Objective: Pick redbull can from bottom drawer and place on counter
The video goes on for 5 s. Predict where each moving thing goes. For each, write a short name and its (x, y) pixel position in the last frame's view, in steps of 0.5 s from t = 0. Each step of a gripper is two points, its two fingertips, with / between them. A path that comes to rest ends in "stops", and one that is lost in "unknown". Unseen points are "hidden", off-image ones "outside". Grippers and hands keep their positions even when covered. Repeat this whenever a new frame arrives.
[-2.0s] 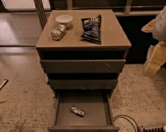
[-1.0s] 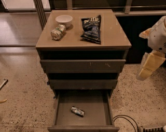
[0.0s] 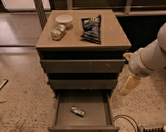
robot gripper: (123, 55)/(122, 94) (113, 69)/(112, 106) (103, 81)/(100, 116) (95, 86)/(89, 118) (88, 88)/(79, 115) (88, 89)/(79, 117) (87, 91)/(79, 118) (86, 94)/(79, 118) (85, 99)/(77, 120) (82, 102)/(74, 122) (81, 104)/(72, 122)

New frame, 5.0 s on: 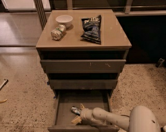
silver and blue Red Bull can: (78, 112) (78, 112) (78, 112) (78, 111) (79, 111) (81, 109) (85, 105) (92, 100) (97, 96) (97, 98) (98, 98)
robot gripper: (81, 104)/(72, 122) (81, 103)/(72, 121) (80, 105)/(72, 119) (79, 107)/(73, 117) (78, 107)/(75, 114) (80, 105)/(77, 113) (84, 101)/(81, 110) (90, 96)/(89, 104) (95, 91)/(95, 101) (94, 94)/(95, 103) (95, 93)/(96, 103)

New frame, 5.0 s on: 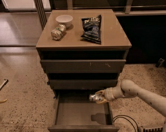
silver and blue Red Bull can: (98, 98) (107, 93) (120, 84) (129, 73) (134, 62) (133, 59) (129, 52) (123, 46) (118, 43) (115, 38) (116, 34)
robot gripper: (95, 93)/(96, 103) (104, 88)/(106, 99) (116, 78)/(118, 90) (125, 66)/(127, 80) (129, 54)/(131, 69) (128, 52)/(130, 67) (125, 46)/(126, 60) (120, 39)/(121, 53) (115, 36)/(115, 49) (112, 32)/(112, 45) (114, 28)/(114, 40)

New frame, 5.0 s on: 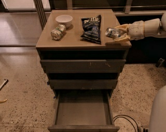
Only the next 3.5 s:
silver and blue Red Bull can: (116, 34) (119, 27) (119, 26) (118, 27) (117, 29) (116, 32) (115, 33) (115, 35)
robot gripper: (114, 28)/(114, 40) (118, 21)/(116, 34) (118, 19)/(115, 32) (117, 21)/(114, 33) (116, 23)/(113, 35) (115, 25)/(112, 36) (114, 26)/(111, 37) (116, 24)/(113, 42)

